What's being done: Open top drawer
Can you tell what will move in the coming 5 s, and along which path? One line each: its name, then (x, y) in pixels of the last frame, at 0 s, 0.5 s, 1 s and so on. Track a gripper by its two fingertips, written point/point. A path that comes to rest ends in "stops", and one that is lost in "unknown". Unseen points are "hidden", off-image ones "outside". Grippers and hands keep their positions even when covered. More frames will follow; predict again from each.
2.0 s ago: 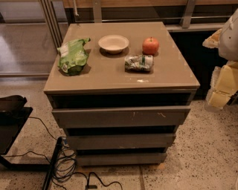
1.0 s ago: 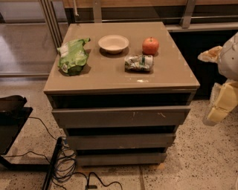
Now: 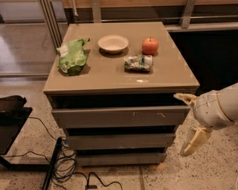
gray drawer: (121, 112) (121, 112) (121, 112) (121, 112) (121, 112) (121, 112) (121, 112) (121, 113) (121, 113) (121, 117) (121, 121)
robot gripper: (174, 96)/(183, 154) (170, 97)/(178, 154) (156, 101)/(164, 154) (151, 103)/(156, 151) (154, 103)/(156, 148) (155, 101)/(155, 144) (156, 99)/(154, 140) (155, 100)/(153, 137) (153, 104)/(149, 128) (151, 111)/(150, 123) (150, 119)/(149, 128)

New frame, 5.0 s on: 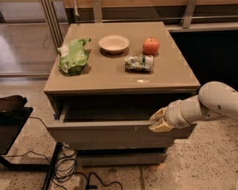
gray drawer: (121, 121) (121, 123) (121, 124) (121, 124) (121, 124) (121, 127) (121, 130) stops
robot gripper: (150, 119)/(149, 128) (151, 123)/(150, 131) (152, 124)/(151, 132) (152, 123)/(151, 133) (151, 122)/(151, 134) (153, 128)/(152, 138) (154, 135)/(152, 145) (154, 139)/(153, 148) (155, 139)/(154, 148) (156, 138)/(155, 152) (157, 137)/(155, 155)

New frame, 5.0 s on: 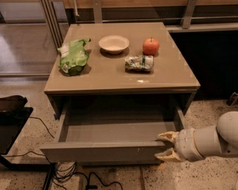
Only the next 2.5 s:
gray drawer: (121, 132) (120, 134) (120, 137) (120, 139) stops
robot gripper: (157, 137)/(155, 155) (157, 143)/(156, 158) (157, 149)/(156, 162) (157, 153)/(156, 164) (158, 153)/(157, 164) (158, 151)/(160, 176)

